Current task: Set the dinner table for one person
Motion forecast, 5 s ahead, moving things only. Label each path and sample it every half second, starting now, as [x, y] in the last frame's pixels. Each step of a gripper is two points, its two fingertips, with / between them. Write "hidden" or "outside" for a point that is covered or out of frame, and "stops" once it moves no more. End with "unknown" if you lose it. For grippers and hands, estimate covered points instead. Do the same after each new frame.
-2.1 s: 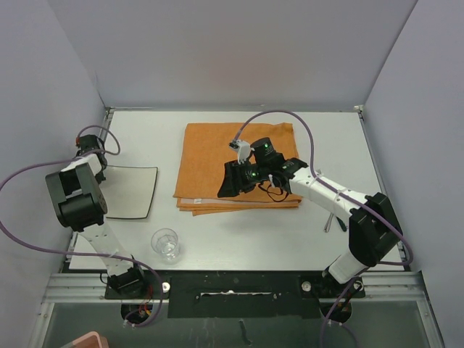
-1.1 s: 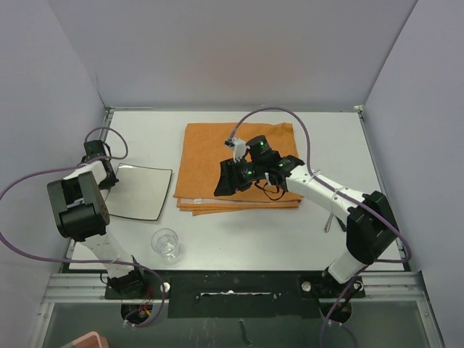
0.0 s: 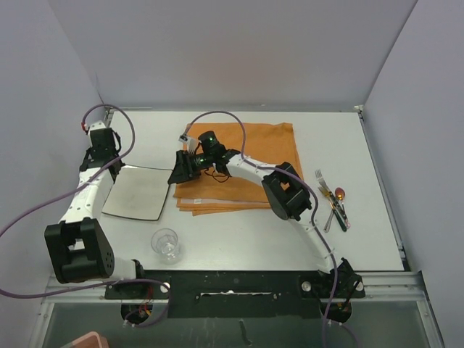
white square plate: [138, 192] [137, 193] [135, 193] [131, 197] [138, 198] [150, 193] [184, 173] [228, 157] [236, 158] stops
orange cloth placemat: [238, 167] [238, 167] [238, 167] [238, 167] [238, 167] [238, 167] [239, 167] [250, 162] stops
robot's left gripper: [109, 166]/[111, 166] [112, 168]/[113, 168] [111, 168]/[113, 168] [110, 166]/[112, 165] [112, 165]/[113, 165] [115, 169]/[117, 168] [119, 171]/[120, 170] [121, 169]/[122, 169] [134, 166]/[135, 166] [184, 148]/[185, 147] [208, 144]/[208, 144]
robot's right gripper: [169, 183]/[176, 182] [165, 185]/[172, 185] [161, 185]/[167, 184] [158, 188]/[159, 188] [162, 191]/[164, 191] [177, 173]/[178, 173] [198, 153]/[199, 153] [263, 135]/[265, 135] [266, 157]/[267, 157] [250, 152]/[263, 154] [257, 158]/[269, 161]

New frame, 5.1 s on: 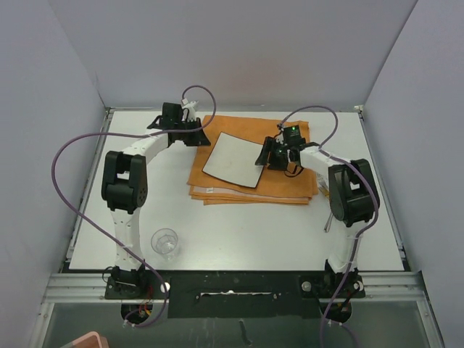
white square plate: [235, 159] [232, 159] [220, 158] [215, 154] [225, 151] [225, 153] stops
orange cloth placemat: [253, 160] [250, 160] [239, 159] [235, 159] [235, 159] [230, 161] [225, 162] stops
robot's left gripper: [209, 144]/[210, 144] [208, 146]/[209, 146] [206, 148]/[207, 148] [203, 155]/[204, 155] [199, 150]/[200, 150] [198, 150]/[199, 150] [197, 151]/[198, 151] [196, 148]/[197, 148] [181, 148]/[182, 148] [166, 127]/[167, 127] [162, 123]/[164, 123]
robot's right gripper: [256, 164]/[268, 167] [254, 161]/[263, 164] [244, 158]/[246, 158] [236, 147]/[238, 147] [248, 140]/[250, 141] [261, 128]/[263, 129] [255, 147]/[257, 147] [245, 148]/[258, 151] [266, 154]/[267, 154] [260, 168]/[262, 168] [276, 178]/[278, 177]

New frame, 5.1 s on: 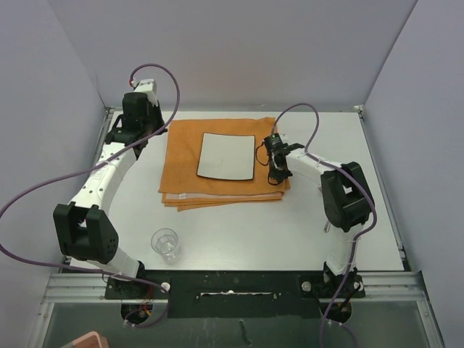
white square plate: [226, 156] [226, 156] [226, 156] [226, 156] [240, 162] [245, 163] stops
orange cloth placemat: [223, 163] [223, 163] [223, 163] [223, 162] [236, 167] [242, 169] stops
robot's left gripper: [162, 123]/[163, 123] [162, 126]/[163, 126] [162, 126]/[163, 126] [159, 125]/[161, 125] [157, 123]/[158, 123] [159, 132]/[160, 132] [180, 145]/[181, 145] [188, 145]/[189, 145] stops
robot's right gripper: [279, 178]/[280, 178] [278, 177]/[288, 176] [269, 167]/[285, 167] [271, 174]/[273, 174] [283, 183]/[285, 183] [286, 180]/[294, 179] [268, 164]/[283, 165] [259, 170]/[271, 172] [265, 173]/[279, 175] [266, 180]/[278, 182] [263, 183]/[274, 185]

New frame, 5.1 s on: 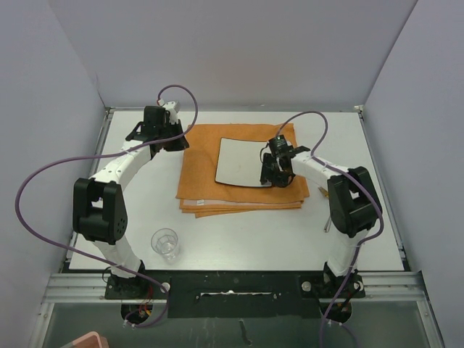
robot's left gripper: [187, 146]/[188, 145] [187, 145]/[188, 145] [187, 147]/[188, 146] [196, 149]/[198, 148] [208, 163]/[209, 162] [210, 165]/[212, 164] [214, 162]/[215, 161] [214, 162]/[216, 160] [201, 162]/[206, 160] [210, 160]/[214, 158] [212, 162]/[214, 161]
robot's right gripper: [262, 183]/[273, 185] [265, 180]/[267, 181] [263, 175]/[265, 176] [265, 146]/[281, 149] [264, 148]/[278, 151] [263, 159]/[273, 162] [259, 158]/[267, 161] [254, 157]/[262, 160] [253, 158]/[262, 160] [254, 158]/[262, 160] [259, 158]/[262, 159]

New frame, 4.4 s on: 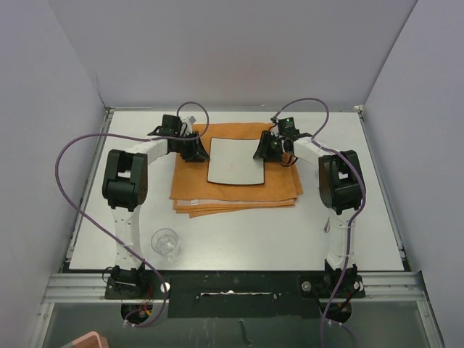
white square plate: [236, 161] [236, 161] [236, 161] [235, 160] [234, 159] [235, 160] [237, 161] [233, 147] [230, 150] stops
robot's left gripper: [205, 160]/[209, 158] [212, 162]/[216, 160] [212, 162]/[214, 161] [212, 162]/[213, 161] [209, 161]/[211, 160] [209, 161]/[210, 160] [209, 162]/[212, 160] [204, 134]/[212, 133] [187, 126]/[197, 126] [197, 166]/[204, 163] [204, 165]/[211, 161]
robot's right gripper: [254, 158]/[262, 160] [255, 157]/[263, 160] [259, 158]/[262, 159] [258, 156]/[261, 157] [255, 153]/[258, 154] [255, 154]/[258, 155] [255, 155]/[260, 156] [249, 135]/[265, 135] [255, 126]/[272, 126] [251, 151]/[263, 153] [250, 160]/[262, 162]

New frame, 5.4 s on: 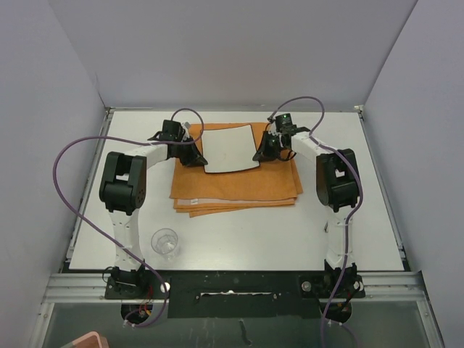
white square plate: [230, 149] [229, 147] [230, 144] [234, 153] [238, 162] [238, 163] [237, 164] [236, 166] [235, 166] [233, 165] [231, 165]
robot's left gripper: [206, 163]/[207, 163] [206, 164]/[207, 163] [205, 160]/[206, 159] [211, 153]/[212, 152] [212, 168]/[214, 168] [211, 171]/[212, 171] [208, 176]/[210, 176] [208, 177]/[210, 177] [207, 177]/[209, 177] [206, 177]/[208, 177] [203, 174]/[205, 174]
robot's right gripper: [254, 160]/[256, 160] [254, 161]/[256, 161] [254, 156]/[258, 156] [258, 159]/[259, 159] [266, 160]/[268, 160] [259, 166]/[268, 167] [256, 165]/[263, 166] [256, 163]/[263, 164] [258, 164]/[260, 164] [256, 162]/[259, 162] [254, 161]/[257, 162]

